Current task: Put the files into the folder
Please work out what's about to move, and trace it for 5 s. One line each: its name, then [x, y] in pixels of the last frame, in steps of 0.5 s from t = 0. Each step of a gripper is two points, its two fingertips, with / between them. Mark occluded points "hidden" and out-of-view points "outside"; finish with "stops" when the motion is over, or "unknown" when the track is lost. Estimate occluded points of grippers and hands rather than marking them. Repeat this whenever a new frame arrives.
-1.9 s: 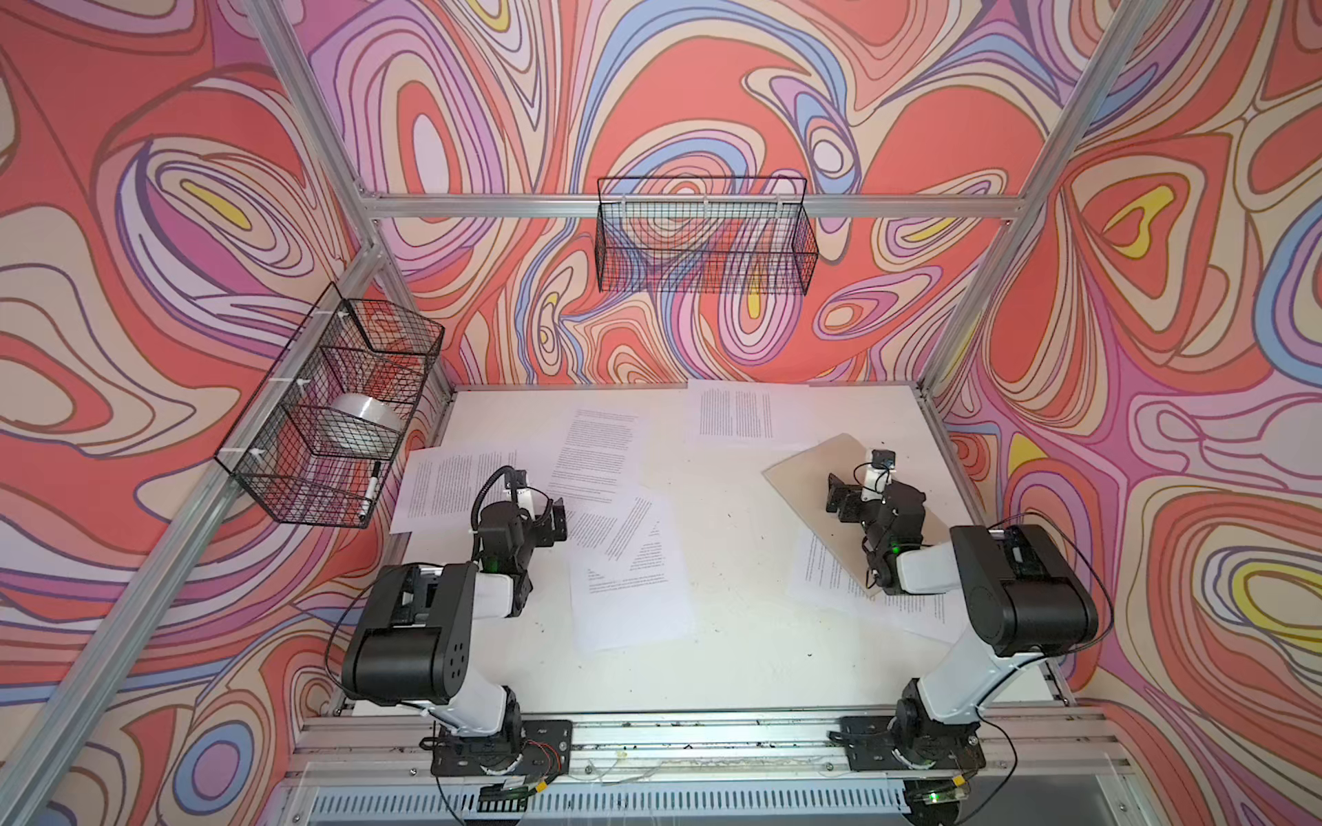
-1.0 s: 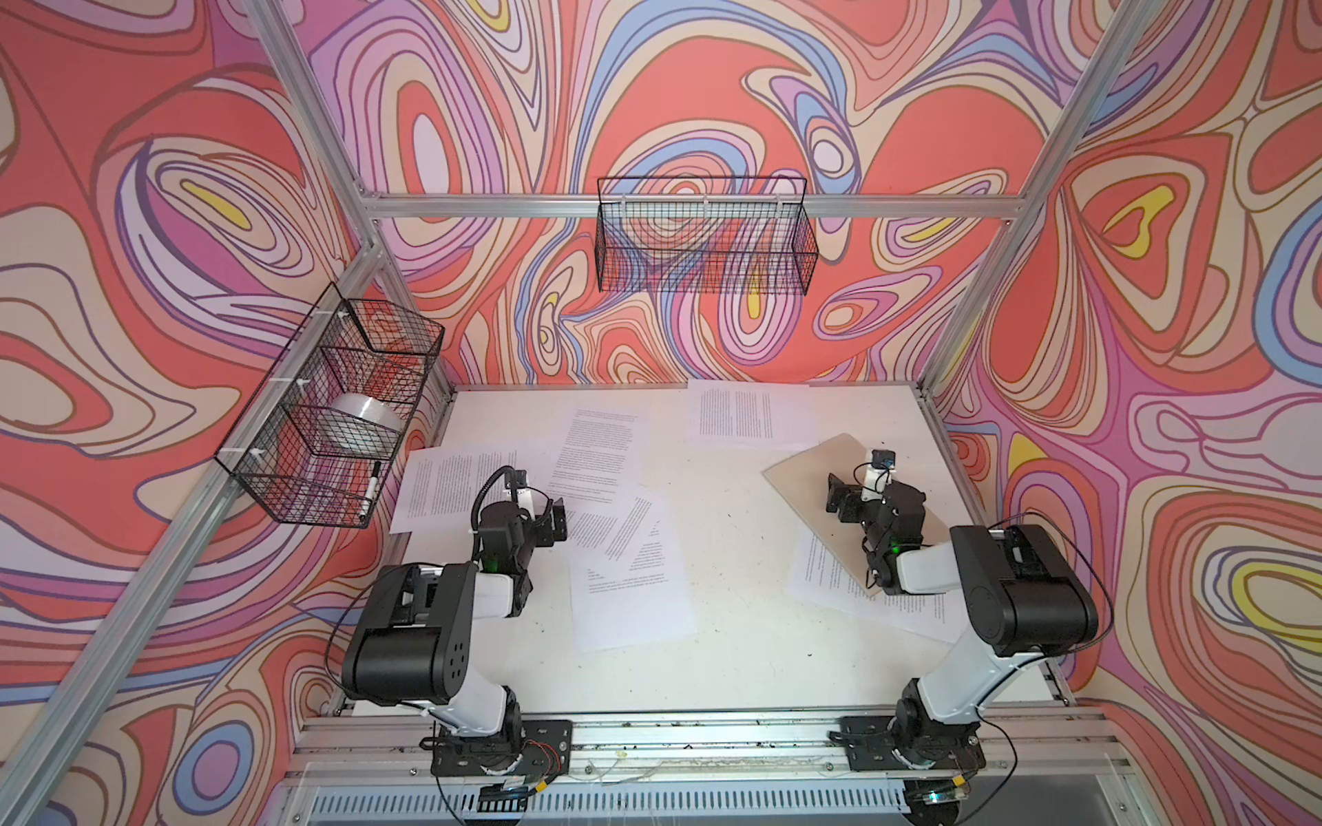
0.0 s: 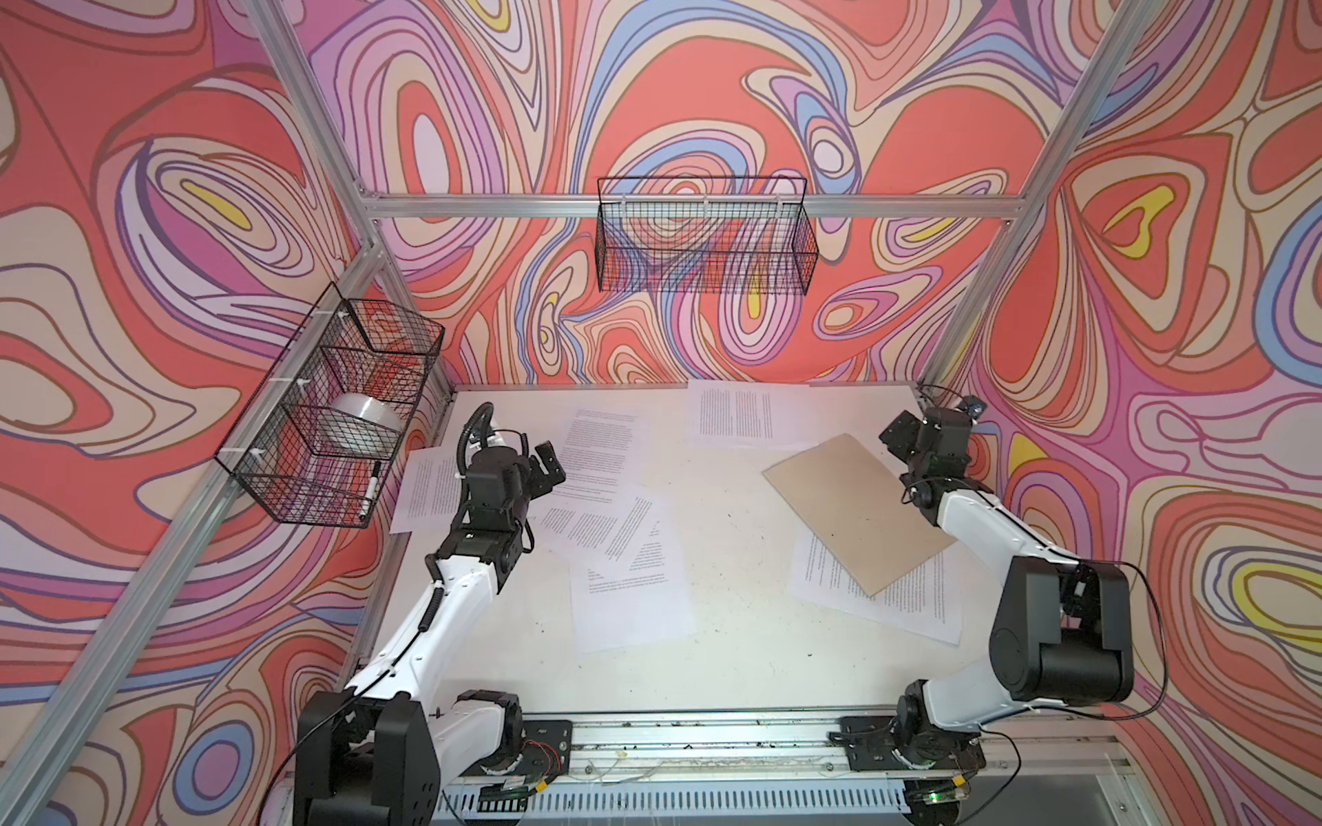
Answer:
brown folder with metal clip: [859, 512] [859, 512] [859, 512] [835, 515] [729, 520] [725, 520] [725, 520] [725, 517] [732, 519] stops
printed white sheet: [876, 582] [876, 582] [876, 582] [838, 584] [731, 593] stops
robot's left gripper: [498, 465]/[548, 445] [591, 509]/[633, 493] [600, 510]/[641, 494] [601, 500]/[642, 484] [617, 504]/[659, 490] [643, 529]/[656, 524] [659, 519]/[666, 517] [664, 515]/[665, 515] [660, 518]/[661, 517] [660, 520]/[671, 515] [669, 517]/[678, 512]
robot's right gripper: [899, 418]/[940, 447] [929, 464]/[955, 501] [919, 459]/[945, 497] [885, 479]/[912, 517] [771, 494]/[801, 526] [768, 492]/[799, 516] [765, 486]/[794, 508] stops

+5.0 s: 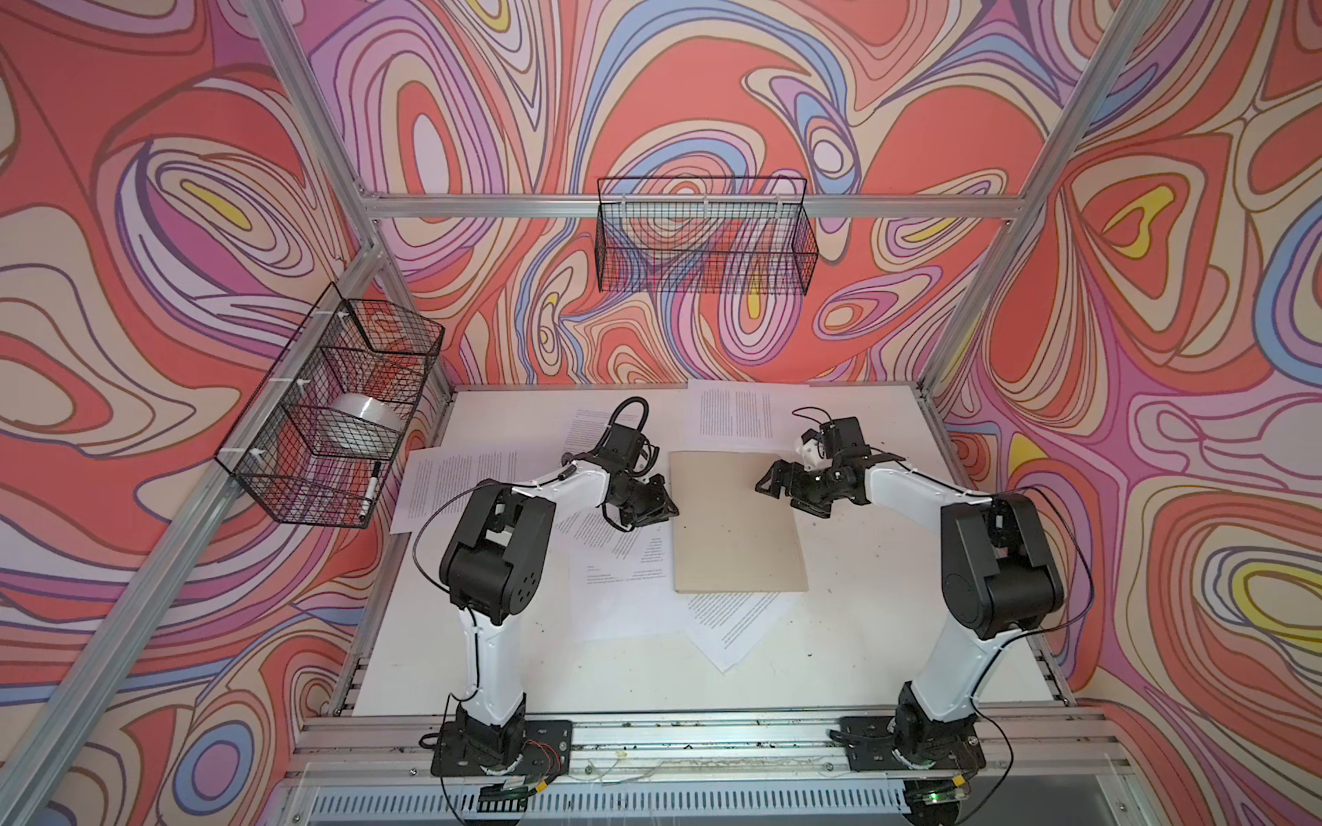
brown folder with metal clip: [735, 520] [739, 519] [741, 520] [743, 515] [788, 506] [814, 502] [828, 500] [834, 507] [833, 521] [823, 529] [804, 533]
printed white sheet: [727, 593] [729, 593] [731, 593] [731, 593] [733, 591] [735, 588] [744, 561] [741, 494] [733, 474] stops
printed white sheet: [628, 566] [631, 564] [635, 560] [636, 560] [638, 560] [639, 559] [653, 551] [687, 527] [694, 517] stops
robot's left gripper: [669, 517]/[678, 512] [676, 516]/[677, 516] [676, 519]/[677, 519] [676, 519]/[677, 518] [675, 520]/[678, 518] [686, 581]/[700, 579] [692, 578]/[715, 576] [737, 503]/[758, 499] [705, 472]/[734, 464] [640, 510]/[673, 500] [615, 498]/[657, 480]
robot's right gripper: [757, 487]/[790, 503] [759, 492]/[795, 507] [760, 496]/[797, 509] [761, 490]/[768, 495] [810, 460]/[810, 460] [827, 453]/[827, 453] [843, 453]/[843, 453] [843, 458]/[843, 458] [831, 478]/[832, 478] [807, 490]/[807, 490] [723, 489]/[743, 492]

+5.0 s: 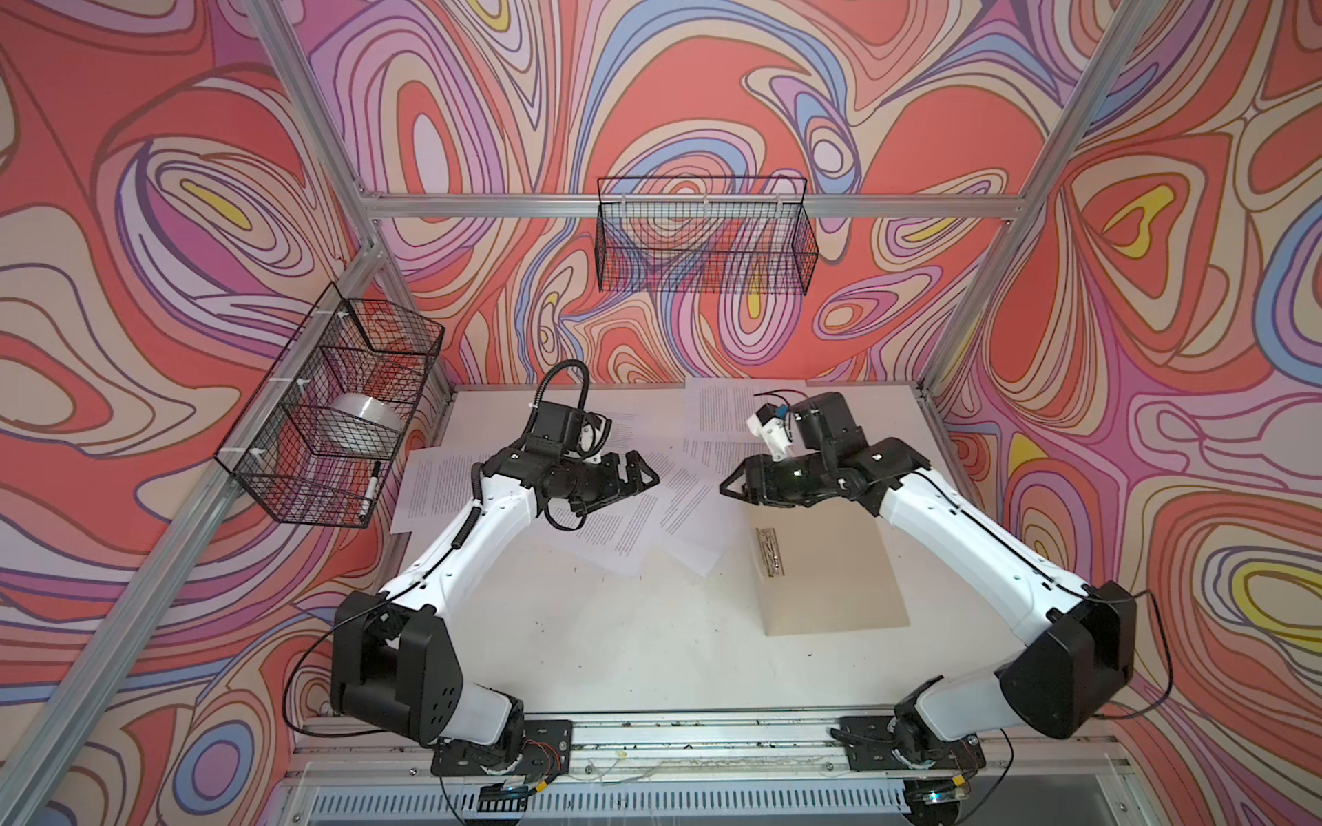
brown folder with metal clip: [804, 533] [762, 562] [762, 562] [764, 561] [765, 560] [767, 559] [773, 553] [778, 546] stops
robot's left gripper: [615, 497]/[657, 480] [614, 468]/[661, 457] [676, 568]/[723, 566] [673, 577]/[719, 575] [676, 576]/[721, 573] [677, 576]/[722, 573] [682, 571]/[727, 568] stops
robot's right gripper: [723, 489]/[742, 492] [751, 482]/[761, 484] [777, 554]/[783, 556] [770, 562]/[776, 564] [770, 570]/[775, 571] [775, 572]/[775, 572] [785, 569]/[785, 569] [790, 557]/[790, 557] [796, 519]/[801, 521] [792, 556]/[800, 560] [788, 557]/[791, 558]

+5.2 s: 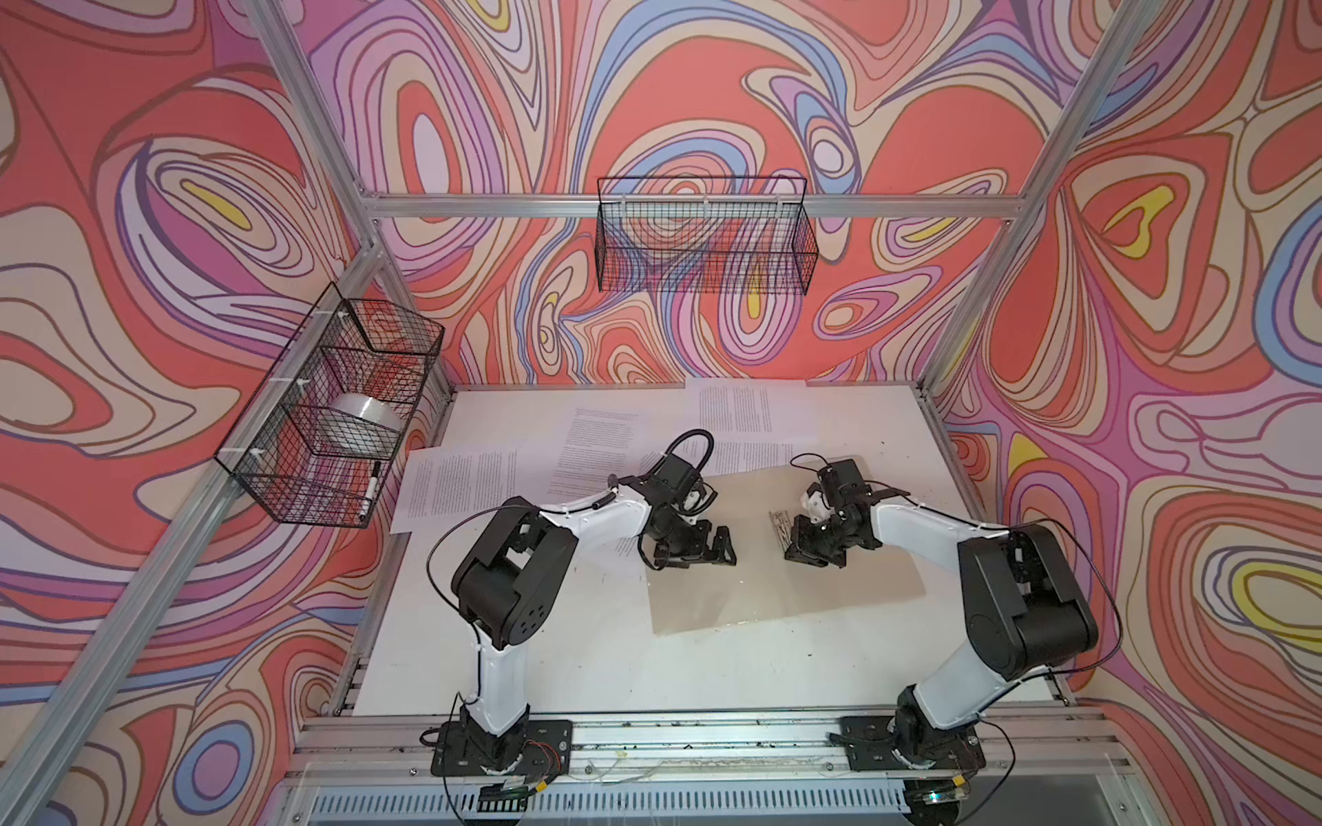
brown folder with metal clip: [781, 543] [781, 541] [779, 539] [779, 539] [779, 539] [778, 539] [773, 536] [766, 532] stops
robot's left gripper: [689, 566]/[732, 564] [688, 567]/[732, 564] [688, 569]/[731, 567] [689, 569]/[732, 567] [690, 566]/[733, 564] [690, 566]/[733, 564] [690, 565]/[733, 564] [649, 543]/[699, 538] [519, 532]/[563, 499] [500, 503]/[539, 471] [506, 468]/[543, 441]
robot's right gripper: [787, 556]/[789, 557] [789, 556]/[789, 556] [790, 553]/[790, 553] [794, 546]/[794, 546] [795, 514]/[804, 517] [794, 557]/[794, 557] [759, 495]/[760, 496] [747, 499]/[770, 506] [692, 540]/[731, 535] [719, 557]/[763, 564] [713, 537]/[758, 545]

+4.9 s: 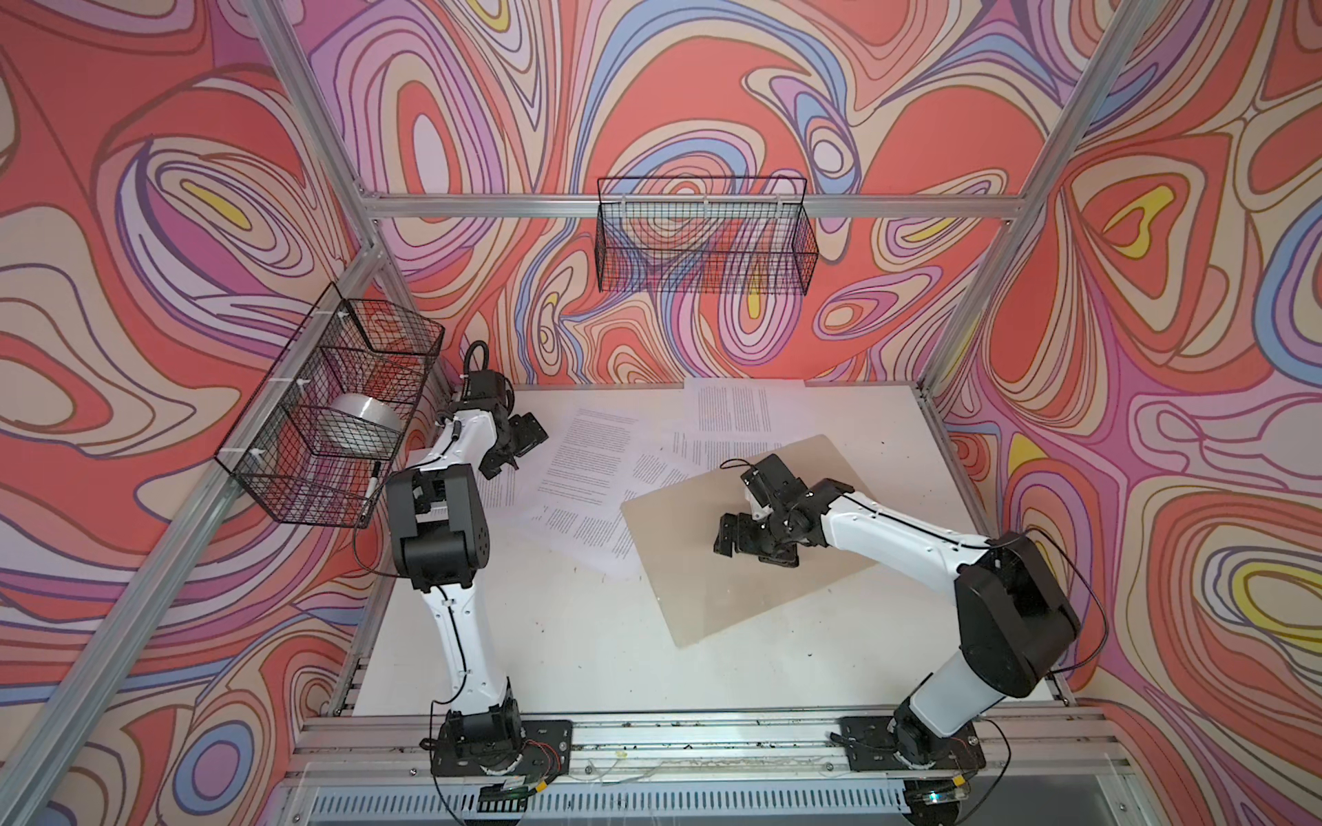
printed white sheet: [469, 485] [469, 485] [520, 525] [527, 529] [531, 529] [554, 576] [549, 580] [560, 576] [585, 553] [607, 531] [599, 541]
printed white sheet: [593, 456] [593, 456] [626, 471] [626, 471] [624, 471] [622, 471] [622, 471] [622, 471] [638, 454] [649, 444] [653, 436]
robot's left gripper: [501, 466]/[539, 438] [520, 481]/[555, 453] [577, 516]/[616, 491] [511, 503]/[549, 471] [506, 543]/[542, 508] [547, 595]/[587, 560] [534, 578]/[577, 545] [542, 594]/[583, 562] [577, 567]/[610, 534] [597, 555]/[624, 524] [594, 562]/[623, 532]
robot's right gripper: [717, 549]/[762, 558] [724, 523]/[769, 529] [721, 524]/[765, 526] [685, 549]/[725, 547] [628, 564]/[667, 562] [620, 561]/[657, 561] [608, 565]/[644, 568] [595, 562]/[632, 568] [594, 555]/[631, 567] [599, 556]/[630, 575] [608, 555]/[635, 565]

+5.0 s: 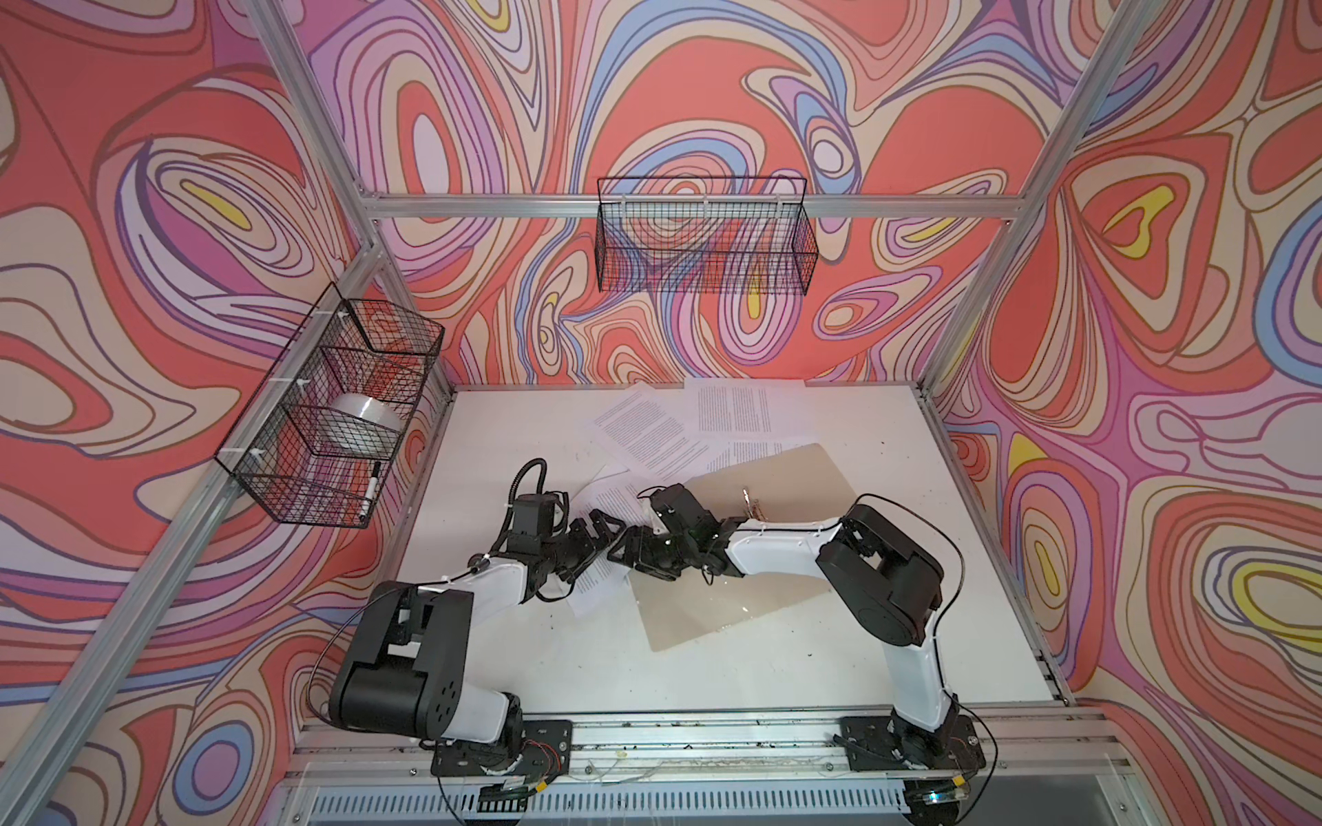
printed white sheet: [599, 541] [599, 558] [593, 512] [689, 504] [712, 502] [723, 500] [731, 495] [721, 494] [703, 511] [699, 553] [698, 560]
robot's left gripper: [594, 562]/[623, 532] [574, 592]/[610, 557] [549, 537]/[589, 505] [608, 580]/[651, 557] [647, 562]/[688, 539] [668, 587]/[712, 568] [647, 545]/[685, 521] [653, 516]/[691, 494] [614, 472]/[660, 456] [656, 566]/[703, 560] [660, 569]/[705, 559]
robot's right gripper: [608, 555]/[635, 565] [623, 563]/[623, 563] [621, 505]/[621, 505] [740, 483]/[740, 483] [737, 488]/[737, 488] [761, 491]/[761, 491] [762, 485]/[762, 485] [749, 483]/[749, 483] [727, 495]/[727, 495] [739, 538]/[739, 538] [734, 559]/[742, 561]

